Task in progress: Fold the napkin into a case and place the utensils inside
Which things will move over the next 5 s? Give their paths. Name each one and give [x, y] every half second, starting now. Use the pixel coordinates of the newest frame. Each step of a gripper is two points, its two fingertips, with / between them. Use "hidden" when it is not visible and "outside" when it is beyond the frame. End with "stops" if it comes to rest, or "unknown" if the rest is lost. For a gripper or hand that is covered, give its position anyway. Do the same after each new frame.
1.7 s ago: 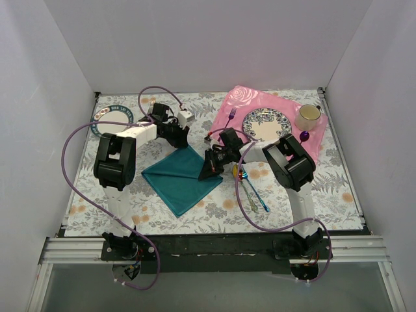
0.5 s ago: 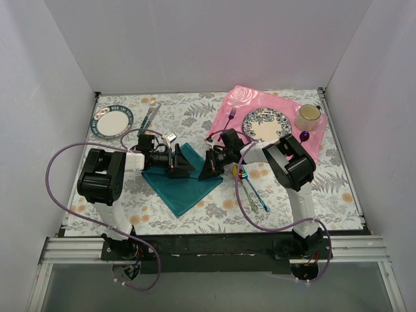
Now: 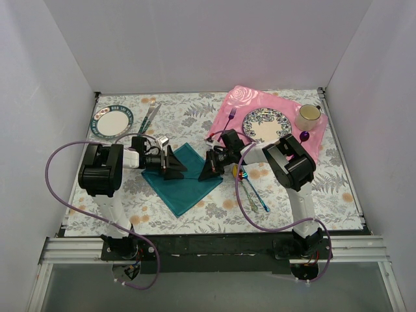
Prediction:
robot's left gripper: [184, 176]/[187, 169] [171, 174]/[172, 166] [168, 171]/[169, 166] [176, 168]/[178, 168] [177, 175]/[178, 174] [177, 175]/[178, 174] [176, 175]/[178, 174] [176, 168]/[179, 167] [161, 161]/[165, 161] [161, 154]/[165, 155] [172, 161]/[176, 161]
robot's right gripper: [199, 179]/[199, 179] [199, 179]/[199, 179] [199, 179]/[199, 179] [199, 179]/[199, 179] [185, 176]/[190, 178] [185, 178]/[191, 182] [193, 180]/[198, 184] [190, 161]/[190, 161] [202, 175]/[202, 175] [198, 202]/[199, 202] [196, 170]/[196, 170]

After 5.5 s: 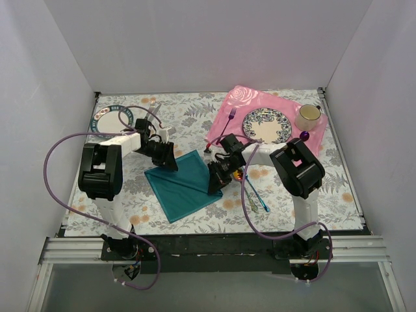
robot's left gripper: [174, 168]/[178, 169] [175, 171]/[178, 172] [180, 145]/[185, 149] [188, 153]/[191, 157] [192, 157]/[193, 158] [192, 159]/[193, 159] [193, 157]/[193, 158] [193, 157]/[194, 158] [193, 157]/[194, 158] [171, 151]/[176, 159] [165, 159]/[168, 167]
robot's right gripper: [208, 193]/[209, 193] [210, 200]/[210, 200] [199, 164]/[202, 162] [199, 156]/[207, 153] [197, 155]/[206, 152] [196, 155]/[203, 152] [196, 156]/[200, 154] [196, 157]/[198, 156] [196, 159]/[196, 159] [196, 161]/[196, 161] [190, 161]/[190, 161]

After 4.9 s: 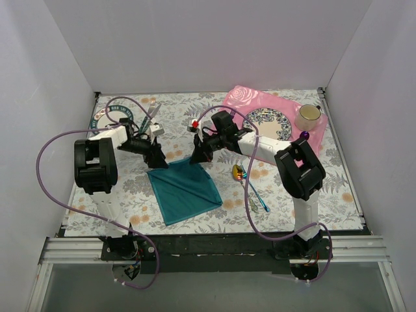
teal cloth napkin: [184, 190] [184, 190] [185, 190] [185, 190] [185, 188] [182, 183] [182, 172] [181, 160] [180, 159] [180, 170] [179, 176]
robot's left gripper: [165, 158]/[168, 166] [160, 167]/[162, 171] [157, 173]/[157, 175] [155, 175]/[155, 176] [154, 175]/[155, 175] [152, 169]/[152, 170] [142, 111]/[143, 112] [155, 157]/[156, 158] [155, 176]/[156, 178] [156, 193]/[157, 195] [156, 200]/[156, 202]
robot's right gripper: [190, 161]/[190, 161] [190, 160]/[190, 160] [190, 159]/[190, 159] [190, 158]/[190, 158] [192, 157]/[192, 157] [196, 156]/[196, 156] [191, 106]/[191, 106] [202, 155]/[202, 155] [202, 175]/[202, 175] [203, 192]/[203, 192] [202, 198]/[202, 198]

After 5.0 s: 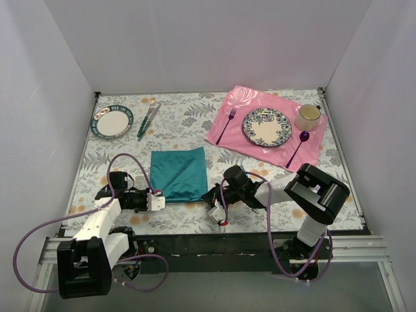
teal cloth napkin: [179, 175] [179, 177] [178, 178] [179, 179] [179, 180] [178, 182] [177, 183] [177, 183] [177, 183] [177, 183] [175, 186]
robot's left gripper: [156, 200]/[156, 202] [154, 200]/[153, 210] [151, 185]/[152, 196] [158, 189]/[159, 195] [157, 197]/[158, 201] [159, 193]/[160, 198] [165, 158]/[170, 163] [160, 159]/[164, 162] [168, 146]/[174, 151] [168, 147]/[174, 152] [165, 147]/[171, 151]
robot's right gripper: [202, 198]/[202, 198] [202, 199]/[202, 199] [209, 205]/[200, 191] [199, 166]/[200, 159] [199, 172]/[200, 170] [199, 165]/[200, 164] [197, 154]/[198, 154] [200, 159]/[200, 159] [198, 152]/[204, 150] [198, 154]/[204, 154] [199, 156]/[199, 156]

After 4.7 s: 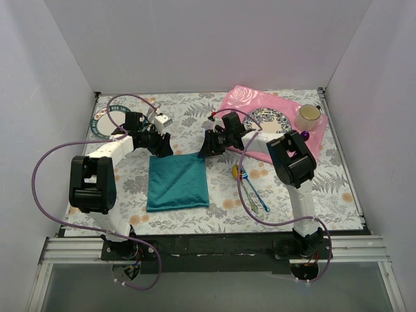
teal cloth napkin: [177, 183] [174, 188] [170, 193] [167, 197] [164, 204] [168, 203] [176, 192] stops
robot's left gripper: [168, 148]/[173, 153] [161, 146]/[167, 150] [149, 146]/[155, 148] [144, 149]/[151, 152] [139, 152]/[146, 155] [141, 157]/[147, 162] [144, 159]/[150, 173] [153, 164]/[156, 182] [154, 166]/[155, 182] [155, 170]/[155, 180] [155, 174]/[155, 175]
robot's right gripper: [199, 156]/[202, 156] [198, 157]/[198, 157] [190, 171]/[190, 171] [189, 178]/[189, 178] [191, 198]/[191, 198] [195, 190]/[195, 190] [197, 178]/[197, 178] stops

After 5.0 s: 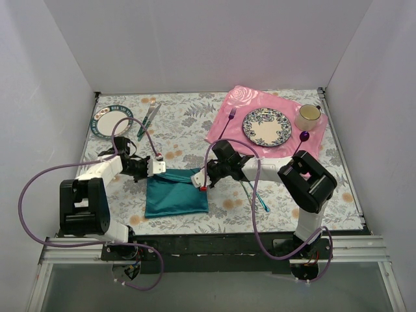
robot's left gripper: [155, 174]/[155, 176] [154, 177]/[154, 179] [154, 190]/[154, 192] [155, 195]/[154, 196] [155, 194]/[154, 200] [157, 172]/[157, 179] [162, 191]/[162, 193] [168, 179]/[168, 181] stops
robot's right gripper: [198, 176]/[198, 176] [198, 176]/[198, 176] [200, 186]/[200, 186] [200, 189]/[200, 189] [201, 190]/[201, 190] [202, 193]/[202, 193] [202, 192]/[202, 192] [210, 187]/[203, 176] [204, 169]/[202, 161] [203, 169]/[205, 166] [202, 177]/[206, 176]

